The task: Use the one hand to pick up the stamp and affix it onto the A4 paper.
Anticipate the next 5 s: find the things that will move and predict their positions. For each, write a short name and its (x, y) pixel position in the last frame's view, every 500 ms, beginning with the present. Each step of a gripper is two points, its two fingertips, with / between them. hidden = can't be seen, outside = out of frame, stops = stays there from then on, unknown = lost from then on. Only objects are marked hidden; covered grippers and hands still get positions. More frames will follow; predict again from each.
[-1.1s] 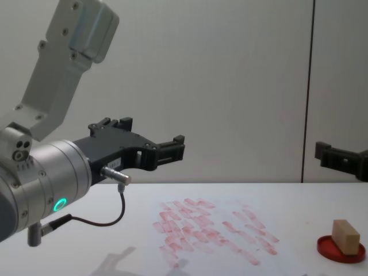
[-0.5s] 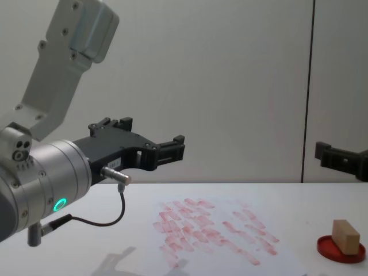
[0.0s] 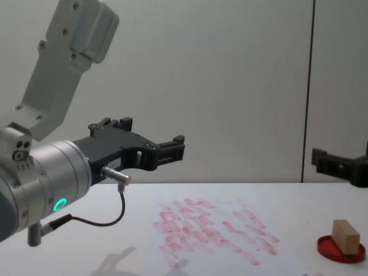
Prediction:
wooden block stamp: (346, 237) (346, 237) (346, 237) (346, 237) (345, 237) (345, 238) (349, 240) (349, 239) (334, 210) (296, 197) (252, 214)
robot's right gripper: (312, 158)/(363, 151) (311, 186)/(365, 184) (313, 203)/(367, 204) (310, 218)/(363, 220) (313, 228)/(347, 229) (329, 233)/(341, 233) (336, 238)/(348, 239) (336, 241)/(348, 243) (322, 201)/(334, 202) (280, 174)/(292, 174) (239, 211)/(251, 210)

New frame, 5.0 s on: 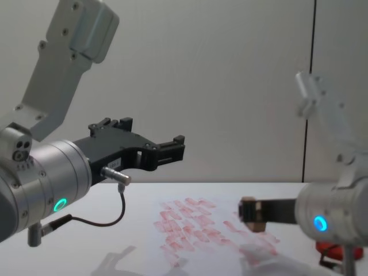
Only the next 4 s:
wooden block stamp: (252, 214) (244, 241) (246, 242) (246, 243) (245, 222) (256, 174) (296, 170) (333, 202) (346, 225)
robot's right gripper: (239, 211)/(251, 210) (232, 237)/(243, 236) (236, 245)/(247, 244) (235, 250)/(246, 249) (230, 221)/(241, 220) (242, 164)/(254, 163) (286, 169)/(298, 168) (322, 201)/(335, 201) (332, 220)/(345, 220)

